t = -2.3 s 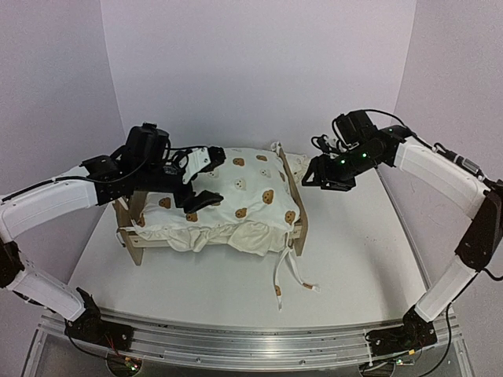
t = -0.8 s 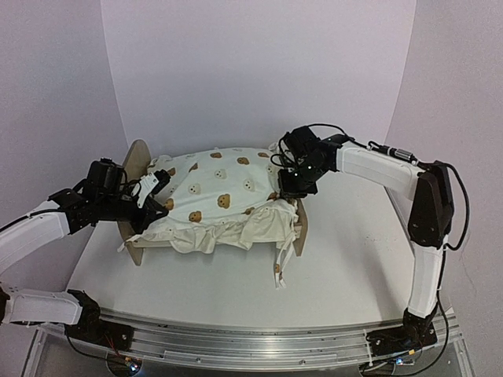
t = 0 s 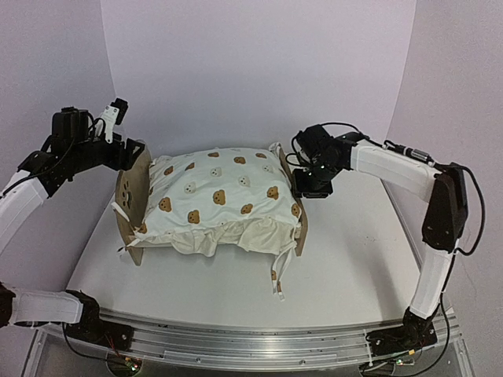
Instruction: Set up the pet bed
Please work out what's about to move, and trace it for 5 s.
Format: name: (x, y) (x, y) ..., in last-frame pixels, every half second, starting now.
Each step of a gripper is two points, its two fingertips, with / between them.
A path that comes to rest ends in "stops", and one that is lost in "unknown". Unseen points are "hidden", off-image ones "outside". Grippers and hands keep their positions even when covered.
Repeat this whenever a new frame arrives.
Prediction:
wooden pet bed frame: (212, 206) (212, 206) (239, 208) (257, 208) (269, 207) stops
cream bear-print cushion with ties: (219, 200) (219, 200) (249, 202) (267, 204) (278, 206) stops
robot's left gripper: (121, 139)/(143, 147) (120, 164)/(139, 169) (151, 171)/(163, 176) (183, 160)/(196, 167) (140, 150)/(158, 155) (138, 167)/(156, 171) stops
robot's right gripper: (293, 196)/(307, 196) (294, 206)/(306, 206) (324, 196)/(341, 198) (308, 175)/(324, 173) (173, 216)/(182, 206) (177, 215)/(184, 208) (183, 225)/(183, 224) (196, 210)/(196, 210) (219, 195)/(219, 195) (209, 187)/(209, 187) (202, 173)/(202, 173)

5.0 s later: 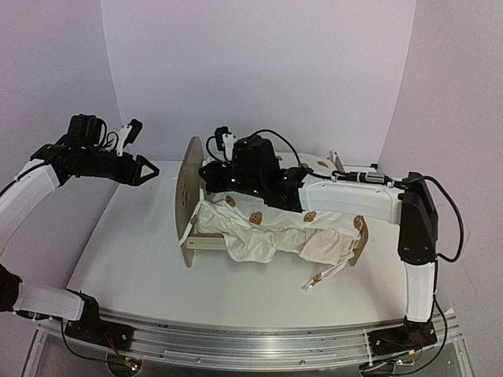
robot's left gripper: (141, 168)/(158, 172) (141, 169)/(158, 173) (144, 174)/(159, 180) (165, 194)/(168, 213) (206, 228)/(205, 256) (209, 228)/(209, 237) (211, 218)/(211, 218) (210, 216)/(210, 216) (211, 219)/(211, 219) (204, 219)/(203, 236) (209, 228)/(208, 250)
robot's right gripper: (203, 173)/(203, 173) (198, 208)/(198, 208) (191, 211)/(203, 211) (225, 199)/(241, 197) (254, 253)/(270, 249) (231, 266)/(250, 259) (244, 245)/(245, 245) (259, 235)/(259, 235) (262, 246)/(262, 246) (265, 258)/(275, 256) (269, 259)/(278, 256)

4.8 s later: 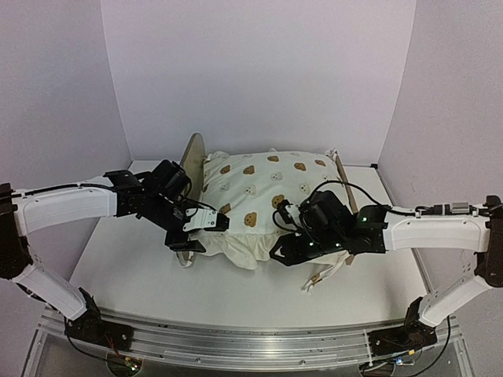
wooden pet bed frame: (267, 204) (267, 204) (267, 204) (271, 199) (273, 195) (271, 192) (269, 189) (271, 188) (271, 190) (268, 190) (266, 190)
cream bear-print cushion with ties: (273, 206) (271, 206) (273, 208) (280, 192) (281, 186) (279, 182) (277, 179) (279, 180) (279, 186) (276, 189) (275, 189)
robot's left gripper: (206, 229)/(203, 251) (209, 229)/(209, 250) (211, 240)/(211, 243) (220, 218)/(220, 221) (220, 212)/(220, 215) (219, 207)/(220, 209) (219, 202)/(220, 204) (224, 203)/(225, 205) (221, 215)/(222, 217) (222, 218)/(222, 221) (221, 219)/(222, 223)
robot's right gripper: (271, 255)/(281, 253) (265, 261)/(274, 258) (251, 270)/(259, 264) (221, 271)/(229, 263) (202, 256)/(220, 244) (189, 246)/(202, 238) (186, 239)/(194, 235) (217, 229)/(217, 229) (219, 264)/(219, 264) (227, 290)/(227, 290) (224, 282)/(225, 281)

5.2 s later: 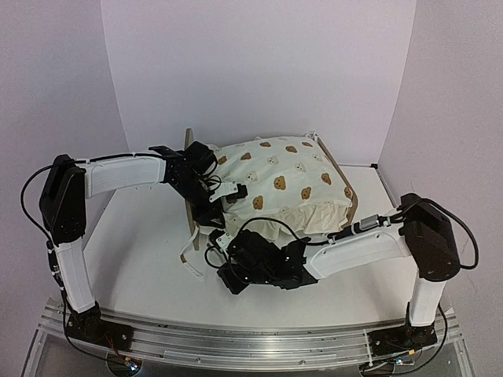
robot's left gripper: (222, 215)/(224, 227) (219, 180)/(222, 204) (209, 193)/(211, 217) (209, 243)/(202, 271) (223, 248)/(216, 268) (208, 238)/(208, 238) (189, 242)/(189, 242) (184, 239)/(184, 239) (181, 241)/(181, 241) stops
robot's right gripper: (219, 274)/(225, 270) (219, 272)/(228, 266) (226, 268)/(226, 268) (229, 271)/(229, 271) (224, 267)/(224, 267) (216, 262)/(224, 257) (197, 274)/(208, 263) (198, 287)/(207, 276) (191, 285)/(200, 274) (197, 275)/(207, 265) (193, 273)/(201, 264)

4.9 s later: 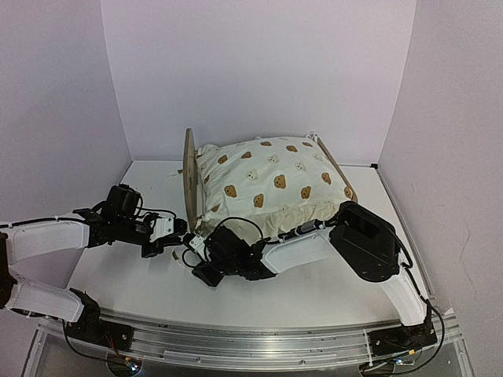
robot's left gripper: (181, 242)/(181, 242) (179, 242)/(179, 242) (182, 266)/(181, 272) (185, 246)/(186, 257) (187, 244)/(193, 251) (193, 244)/(200, 253) (197, 248)/(197, 248) (194, 236)/(194, 236) (195, 244)/(195, 244) (186, 251)/(187, 267) (159, 241)/(159, 254)
robot's right gripper: (194, 275)/(203, 264) (194, 269)/(195, 269) (208, 276)/(209, 275) (212, 260)/(212, 260) (212, 250)/(212, 250) (214, 253)/(214, 253) (217, 257)/(217, 256) (200, 230)/(200, 230) (192, 234)/(192, 234) (187, 243)/(187, 243) (185, 241)/(186, 241)

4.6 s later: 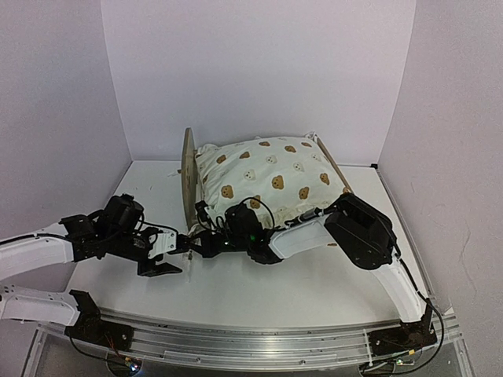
robot's left gripper: (180, 251)/(180, 271) (161, 238)/(162, 250) (176, 236)/(177, 242) (177, 235)/(179, 242) (180, 241)/(180, 241) (179, 239)/(179, 239) (178, 245)/(178, 245) (186, 248)/(186, 248) (184, 246)/(184, 246) (162, 226)/(162, 226) (147, 236)/(147, 236)
robot's right gripper: (187, 244)/(187, 244) (185, 241)/(185, 241) (184, 241)/(184, 241) (184, 241)/(184, 241) (184, 240)/(184, 240) (196, 248)/(201, 246) (183, 258)/(195, 248) (194, 272)/(210, 266) (201, 264)/(202, 263) (213, 198)/(214, 198) (210, 173)/(210, 173)

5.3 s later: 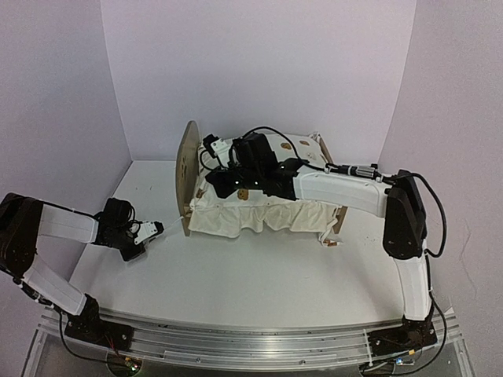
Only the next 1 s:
robot's right gripper: (209, 178)/(209, 178) (229, 179)/(229, 179) (222, 187)/(222, 187)

